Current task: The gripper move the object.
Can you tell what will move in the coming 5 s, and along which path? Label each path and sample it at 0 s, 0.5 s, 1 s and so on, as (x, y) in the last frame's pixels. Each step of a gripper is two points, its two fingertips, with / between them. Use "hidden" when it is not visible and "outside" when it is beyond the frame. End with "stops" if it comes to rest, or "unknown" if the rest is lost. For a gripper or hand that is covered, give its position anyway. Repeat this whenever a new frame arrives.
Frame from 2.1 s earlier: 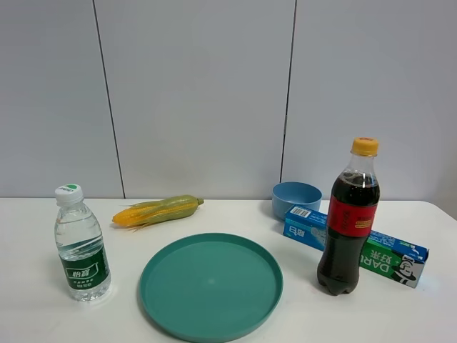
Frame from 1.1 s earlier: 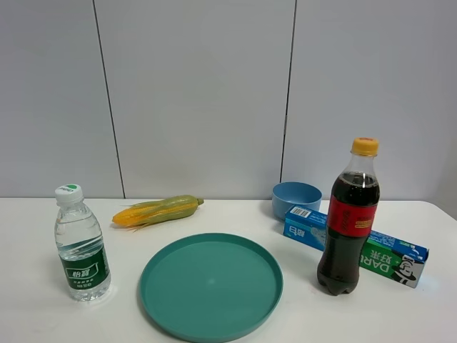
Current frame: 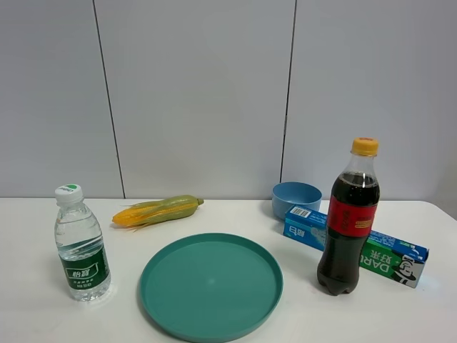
black robot gripper: outside outside outside outside outside (404, 242)/(397, 235) (397, 247)/(390, 239) (385, 255)/(378, 245) (372, 263)/(367, 251) (362, 267)/(362, 247) (359, 264)/(365, 242)

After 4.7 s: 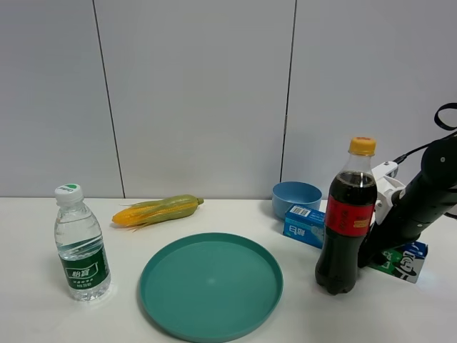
blue and green toothpaste box: (355, 243) (357, 242) (366, 240) (379, 224) (389, 171) (378, 74) (288, 16) (150, 22) (135, 71) (121, 121) (116, 162)
small blue bowl: (296, 201) (299, 198) (305, 197) stops
black robot gripper: (359, 267)/(363, 243) (358, 261)/(366, 242) (366, 257)/(375, 239) (377, 242)/(386, 223) (390, 190)/(402, 171) (379, 96)/(397, 78) (285, 40)/(310, 23) (145, 45)/(174, 31) (125, 90)/(152, 81) (104, 135)/(130, 131) (98, 173)/(123, 171)

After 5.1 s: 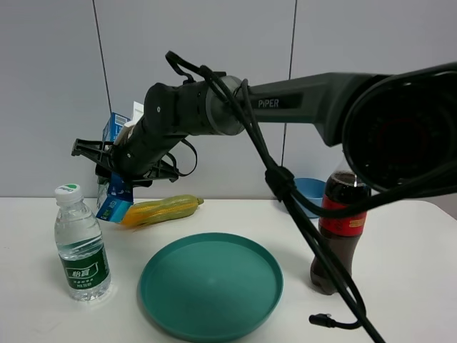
blue and green toothpaste box: (115, 168) (115, 191) (109, 204) (89, 219) (66, 235) stops
black robot gripper: (98, 179)/(123, 177) (96, 205)/(120, 206) (94, 211)/(121, 217) (88, 204)/(130, 220) (87, 202)/(131, 220) outside outside outside outside outside outside

